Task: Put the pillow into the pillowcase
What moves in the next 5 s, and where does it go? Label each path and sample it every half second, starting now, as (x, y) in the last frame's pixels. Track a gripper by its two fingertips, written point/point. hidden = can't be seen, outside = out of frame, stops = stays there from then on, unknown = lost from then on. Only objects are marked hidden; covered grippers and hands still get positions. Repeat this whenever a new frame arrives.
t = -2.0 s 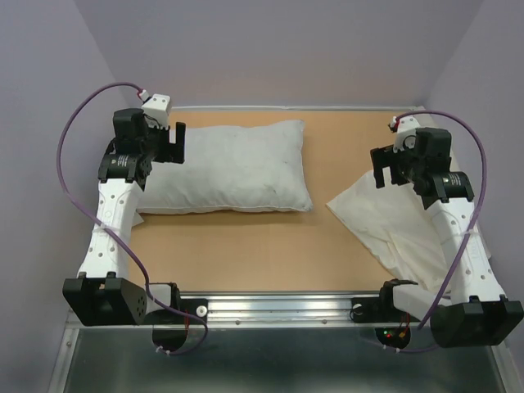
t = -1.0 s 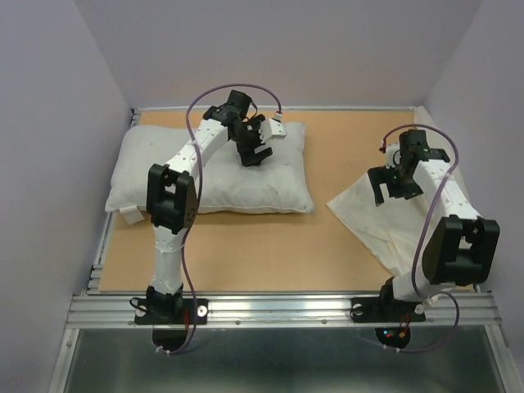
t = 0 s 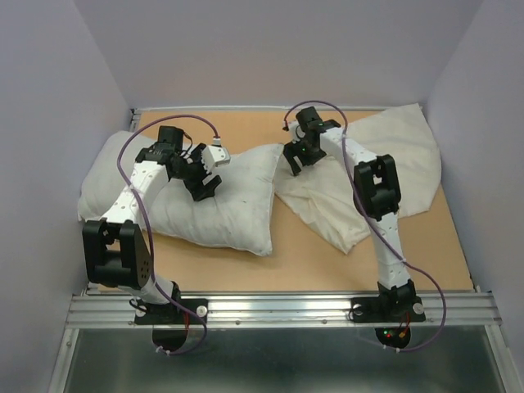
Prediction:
white pillow: (183, 193) (184, 192) (185, 191) (186, 191) (186, 191) (183, 189) (197, 215) (212, 212) (234, 207) (234, 191) (232, 178)
cream pillowcase: (365, 173) (366, 175) (366, 175) (367, 174) (368, 176) (368, 176) (364, 176) (372, 178) (380, 178) (381, 175) (380, 173)
robot's left gripper: (205, 174)/(213, 195) (202, 168)/(213, 188) (198, 164)/(210, 182) (195, 159)/(207, 178) (239, 168)/(237, 193) (234, 193)/(234, 193) (234, 198)/(234, 198) (256, 220)/(256, 220) (291, 202)/(291, 202) (275, 149)/(275, 149) (269, 142)/(281, 164)
robot's right gripper: (297, 174)/(313, 164) (313, 179)/(328, 168) (307, 204)/(319, 193) (314, 198)/(314, 198) (329, 180)/(329, 180) (331, 181)/(331, 181) (331, 166)/(331, 166) (332, 162)/(332, 162) (331, 173)/(331, 173) (338, 192)/(338, 192) (336, 196)/(336, 196)

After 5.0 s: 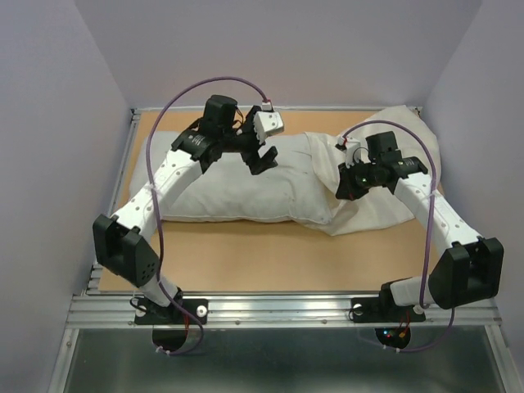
white pillow: (232, 178) (232, 178) (231, 174) (243, 175) (242, 181) (242, 182) (244, 199) (246, 201) (246, 197) (248, 186) (232, 166)
cream pillowcase: (380, 173) (380, 173) (376, 173) (378, 176) (377, 181) (377, 182) (379, 193) (381, 196) (382, 192) (373, 179) (357, 144)
robot's left gripper: (269, 139)/(278, 165) (297, 202)/(292, 230) (303, 180)/(303, 180) (325, 189)/(325, 190) (284, 166)/(291, 197) (265, 126)/(272, 146) (272, 172)/(272, 172) (277, 164)/(277, 164) (274, 159)/(274, 159) (275, 145)/(275, 145) (234, 116)/(249, 123)
robot's right gripper: (336, 196)/(336, 196) (336, 196)/(336, 196) (335, 197)/(335, 197) (315, 165)/(315, 165) (319, 200)/(319, 200) (317, 208)/(323, 205) (336, 135)/(356, 132) (311, 151)/(325, 147) (318, 158)/(320, 158) (280, 139)/(280, 139) (266, 120)/(283, 121)

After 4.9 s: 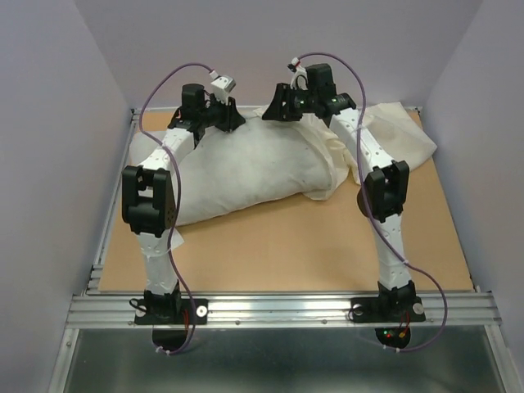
white pillow: (233, 166) (229, 167) (229, 167) (232, 164) (246, 157) (252, 155) (256, 161) (260, 167) (261, 166) (266, 173) (271, 175)
cream pillowcase: (360, 145) (348, 141) (348, 140) (351, 142) (368, 157) (370, 165) (370, 173) (371, 181) (371, 180) (373, 185) (377, 191)
robot's left gripper: (243, 118)/(246, 120) (247, 134)/(258, 155) (258, 151)/(266, 173) (269, 161)/(269, 161) (296, 123)/(296, 123) (303, 135)/(303, 135) (293, 134)/(293, 134) (269, 153)/(279, 166) (242, 95)/(254, 111) (261, 140)/(262, 141) (278, 128)/(278, 128)
robot's right gripper: (263, 118)/(273, 118) (320, 146)/(339, 144) (322, 181)/(336, 179) (318, 176)/(318, 176) (294, 159)/(294, 159) (281, 130)/(281, 130) (287, 144)/(287, 144) (292, 184)/(305, 181) (292, 118)/(311, 114) (295, 141)/(298, 140) (280, 125)/(283, 125)

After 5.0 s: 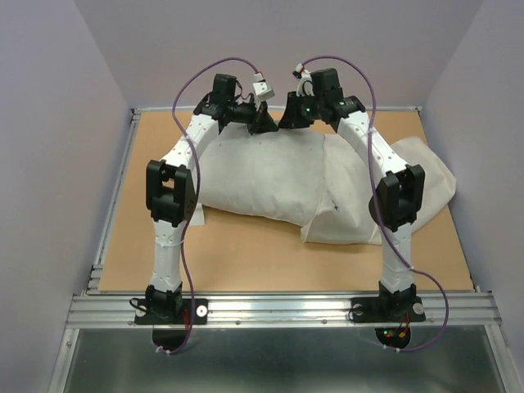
white pillow: (271, 175) (268, 179) (268, 180) (268, 175) (264, 171) (259, 168) stops
cream pillowcase: (377, 191) (376, 191) (376, 192) (370, 182) (369, 174) (370, 170) stops
robot's left gripper: (278, 128)/(278, 128) (275, 136)/(275, 136) (274, 138)/(274, 138) (275, 136)/(275, 136) (274, 128)/(274, 128) (254, 125)/(254, 125) stops
robot's right gripper: (280, 125)/(284, 125) (325, 128)/(337, 125) (322, 143)/(325, 142) (299, 118)/(299, 118) (284, 110)/(284, 110) (297, 118)/(313, 115) (289, 158)/(299, 153) (299, 155)/(308, 151) (303, 151)/(312, 146) (301, 147)/(310, 143) (305, 149)/(310, 146)

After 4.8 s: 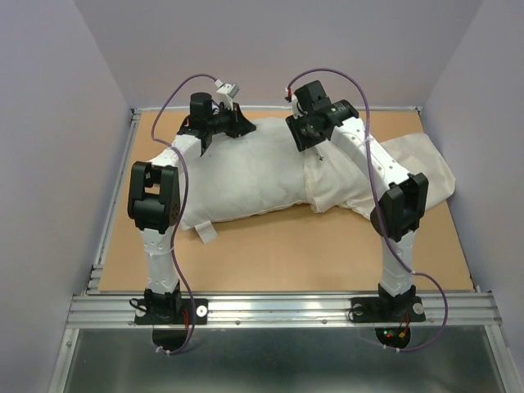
white pillow: (259, 168) (260, 168) (261, 168) (261, 168) (261, 168) (262, 169) (263, 169) (265, 168) (269, 166) (274, 160) (278, 154)
cream pillowcase: (371, 169) (371, 169) (372, 170) (372, 170) (372, 169) (368, 174) (366, 178) (366, 178) (365, 173) (365, 157) (365, 142)
robot's left gripper: (256, 127)/(256, 127) (256, 127)/(256, 127) (260, 125)/(260, 125) (260, 125)/(260, 125) (260, 126)/(260, 126) (261, 123)/(261, 123) (227, 125)/(242, 140) (245, 202)/(241, 228) (271, 183)/(271, 183) (285, 173)/(285, 173) (284, 156)/(284, 156)
robot's right gripper: (301, 147)/(310, 143) (294, 147)/(294, 147) (277, 135)/(289, 131) (303, 155)/(314, 150) (304, 156)/(304, 156) (268, 148)/(268, 148) (295, 151)/(295, 151) (288, 155)/(288, 155) (266, 135)/(266, 135) (335, 136)/(344, 134) (323, 177)/(337, 173)

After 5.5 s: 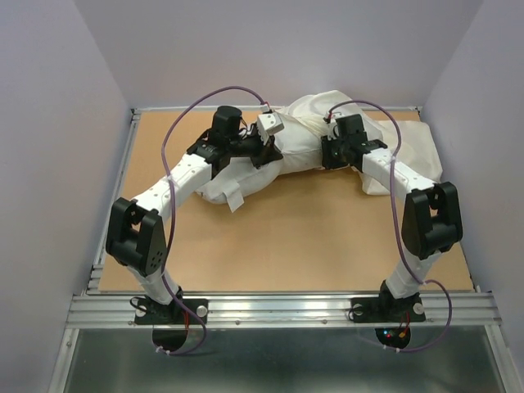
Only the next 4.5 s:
white pillow: (278, 153) (273, 151) (278, 164) (259, 170) (253, 173) (252, 172) (255, 168) (262, 164) (279, 168) (273, 173)
cream pillowcase: (364, 141) (368, 138) (364, 133) (349, 145) (346, 144) (346, 141) (345, 141) (344, 142) (345, 171) (339, 190)
robot's left gripper: (284, 156)/(284, 156) (285, 143)/(285, 143) (289, 139)/(289, 139) (242, 124)/(242, 124) (234, 123)/(244, 129) (232, 131)/(245, 146) (235, 145)/(248, 159) (258, 148)/(258, 148) (269, 137)/(269, 137) (254, 150)/(254, 150)
robot's right gripper: (326, 163)/(329, 162) (308, 139)/(308, 139) (300, 108)/(300, 108) (275, 122)/(276, 122) (298, 105)/(309, 102) (293, 148)/(303, 141) (306, 139)/(312, 135) (276, 137)/(276, 137) (275, 142)/(275, 142) (266, 156)/(277, 153)

